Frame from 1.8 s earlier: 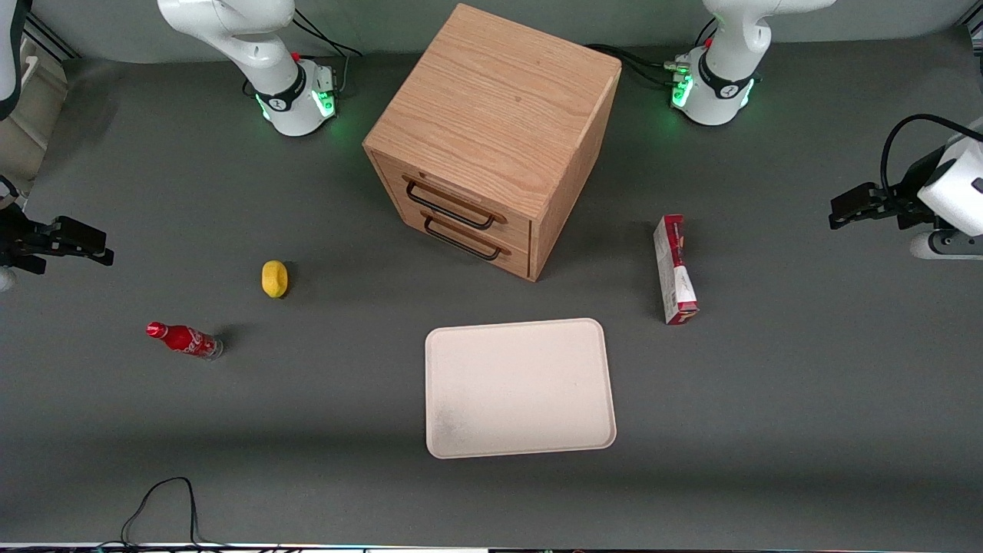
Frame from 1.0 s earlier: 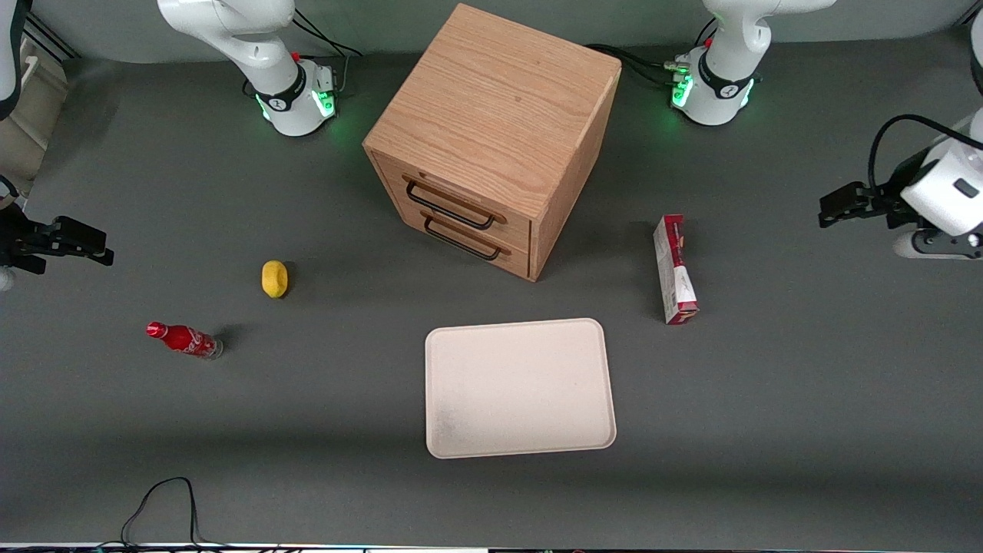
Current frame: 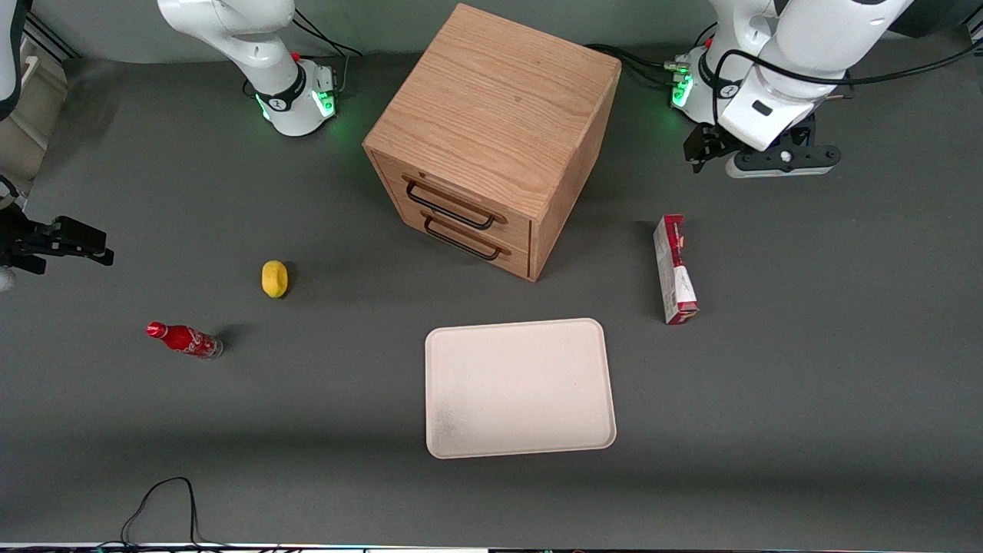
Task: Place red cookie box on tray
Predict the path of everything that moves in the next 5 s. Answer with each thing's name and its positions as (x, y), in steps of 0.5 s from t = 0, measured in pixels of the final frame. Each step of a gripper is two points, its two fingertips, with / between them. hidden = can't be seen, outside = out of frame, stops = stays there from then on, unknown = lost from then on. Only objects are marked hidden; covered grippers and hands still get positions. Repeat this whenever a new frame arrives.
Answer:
red cookie box: (674, 269) (674, 269) (674, 269) (674, 269) (674, 269) (674, 269) (696, 247) (736, 204) (747, 202) (689, 286) (604, 337)
gripper: (697, 168)/(753, 165) (682, 205)/(733, 202) (658, 244)/(703, 241) (657, 259)/(699, 257) (658, 268)/(699, 266) (670, 270)/(682, 269) (689, 256)/(690, 256) (738, 203)/(739, 203) (749, 200)/(751, 200) (688, 290)/(690, 290) (601, 337)/(603, 337)

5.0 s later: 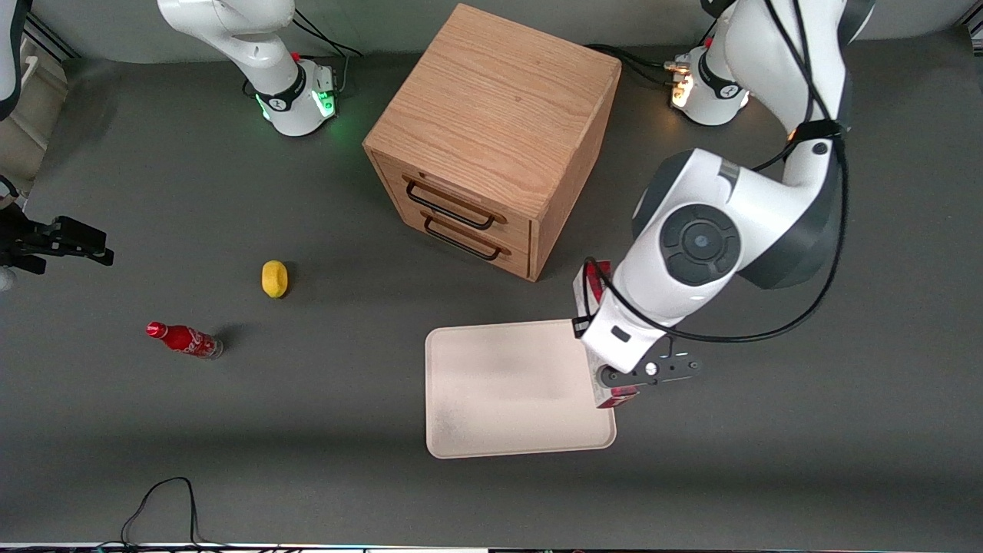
red cookie box: (605, 335) (597, 361) (593, 376) stops
gripper: (605, 336)/(607, 336) (592, 366)/(593, 366) (592, 379)/(593, 378) (590, 379)/(591, 379) (578, 379)/(602, 377) (581, 358)/(629, 354) (613, 278)/(675, 272) (683, 254)/(746, 246) (788, 244)/(850, 240) (828, 243)/(890, 240) (838, 248)/(903, 245)

